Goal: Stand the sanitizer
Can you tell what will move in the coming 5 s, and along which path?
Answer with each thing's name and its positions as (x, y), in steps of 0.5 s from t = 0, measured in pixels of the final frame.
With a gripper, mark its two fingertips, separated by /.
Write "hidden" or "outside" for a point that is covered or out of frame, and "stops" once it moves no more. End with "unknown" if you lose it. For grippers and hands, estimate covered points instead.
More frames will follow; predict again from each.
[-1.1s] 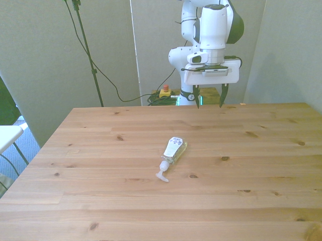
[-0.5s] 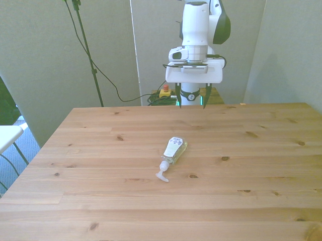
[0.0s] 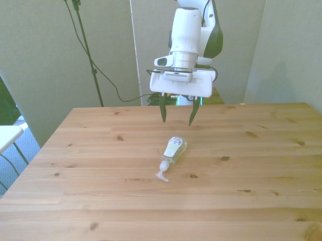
clear sanitizer pump bottle: (173, 155) (173, 155) (172, 155) (172, 155) (171, 155) (168, 155) (168, 152) (169, 150) (170, 148) (171, 150) (171, 151)
robot gripper: (164, 123)/(190, 126) (150, 151)/(175, 159) (146, 163)/(169, 171) (148, 167)/(167, 173) (149, 170)/(164, 175) (149, 169)/(154, 174) (153, 155)/(158, 159) (156, 141)/(162, 144) (159, 130)/(166, 133) (160, 133)/(166, 136) (159, 134)/(169, 140)

